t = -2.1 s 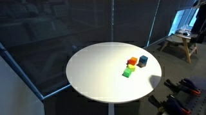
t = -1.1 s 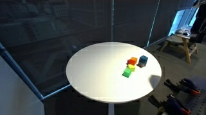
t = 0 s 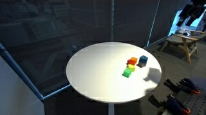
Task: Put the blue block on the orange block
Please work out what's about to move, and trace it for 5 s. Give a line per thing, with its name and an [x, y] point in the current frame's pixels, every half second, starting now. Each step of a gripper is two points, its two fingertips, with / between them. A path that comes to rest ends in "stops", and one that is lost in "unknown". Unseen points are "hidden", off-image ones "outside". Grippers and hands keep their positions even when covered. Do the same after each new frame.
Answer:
gripper: [187, 27]/[178, 27] [177, 25]/[168, 25] [170, 32]/[161, 33] [167, 36]/[158, 37] [163, 40]/[156, 42] [160, 41]/[153, 45] [159, 42]/[153, 45] [159, 42]/[153, 45] [157, 43]/[150, 46] [153, 45]/[147, 48] [151, 48]/[145, 51]

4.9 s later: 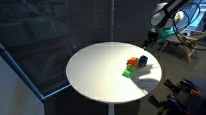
blue block: [144, 59] [144, 59] [144, 59] [144, 59] [144, 59] [144, 59] [144, 59] [144, 58] [144, 57] [145, 55] [145, 51]
gripper: [151, 48]/[145, 51] [150, 50]/[144, 53] [149, 51]/[143, 54] [148, 53]/[143, 56] [148, 54]/[142, 57] [148, 55]/[142, 58] [147, 56]/[142, 59] [146, 57]/[142, 59] [146, 58]/[143, 59] [146, 54]/[143, 56] [146, 48]/[142, 50]

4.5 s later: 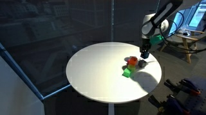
blue block: [145, 55] [145, 51] [145, 47] [143, 44] [140, 45] [138, 48] [139, 50] [139, 52] [137, 53] [136, 53] [135, 52]
gripper: [146, 54]/[143, 55] [146, 48]/[142, 50] [147, 45]/[143, 47] [145, 43]/[141, 44] [141, 44]/[137, 45] [139, 46]/[136, 48] [140, 49]/[137, 51] [140, 50]/[137, 52] [139, 51]/[136, 54] [137, 51]/[134, 53] [136, 49]/[133, 51]

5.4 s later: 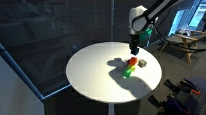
blue block: [135, 51] [134, 52] [134, 53] [134, 54] [134, 55] stops
gripper: [136, 49]/[133, 52] [137, 50]/[134, 53] [136, 51]/[133, 54] [135, 52]/[133, 55] [136, 52]/[133, 55] [137, 51]/[133, 56] [138, 49]/[133, 54] [139, 47]/[135, 51] [144, 43]/[139, 47] [150, 42]/[143, 46] [151, 42]/[144, 46]

